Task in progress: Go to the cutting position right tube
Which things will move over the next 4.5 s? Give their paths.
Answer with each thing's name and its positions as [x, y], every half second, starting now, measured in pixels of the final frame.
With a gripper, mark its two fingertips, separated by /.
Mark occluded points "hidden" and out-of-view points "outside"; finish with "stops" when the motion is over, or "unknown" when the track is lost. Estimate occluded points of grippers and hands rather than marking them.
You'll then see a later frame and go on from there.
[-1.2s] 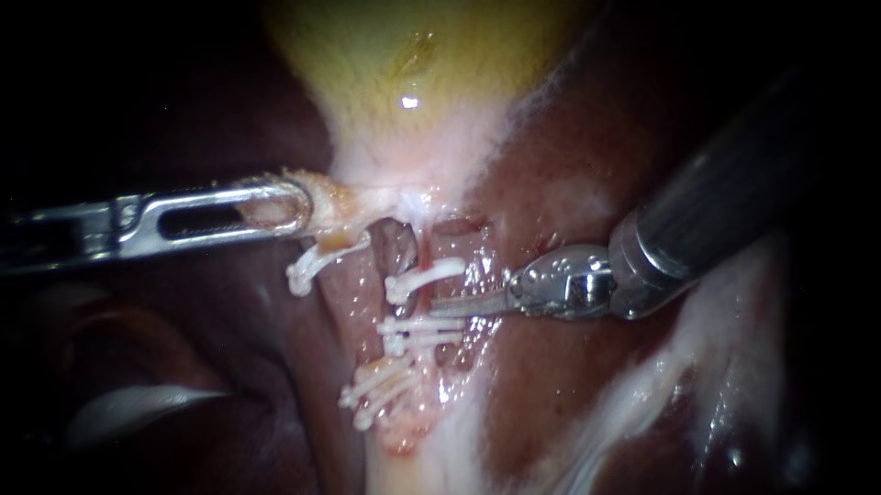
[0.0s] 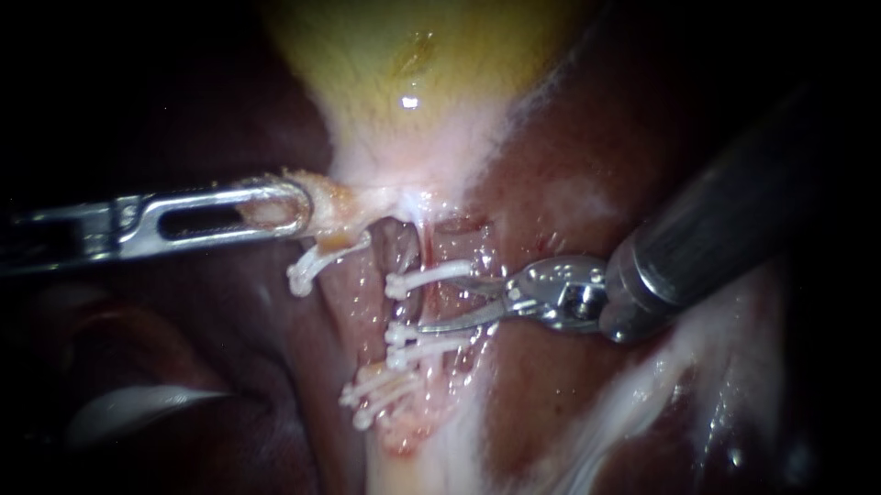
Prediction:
thin red tube with white clips: [429, 304] [429, 304] [427, 304] [415, 304] [405, 305] [404, 306] [405, 308] [405, 308] [392, 305] [390, 305]
right gripper: [418, 329]/[443, 279] [409, 334]/[431, 286] [403, 344]/[416, 296] [382, 352]/[389, 298] [360, 350]/[363, 294] [356, 354]/[354, 298] [358, 359]/[350, 304] [357, 359]/[350, 304] [343, 355]/[330, 293] [339, 355]/[326, 293]

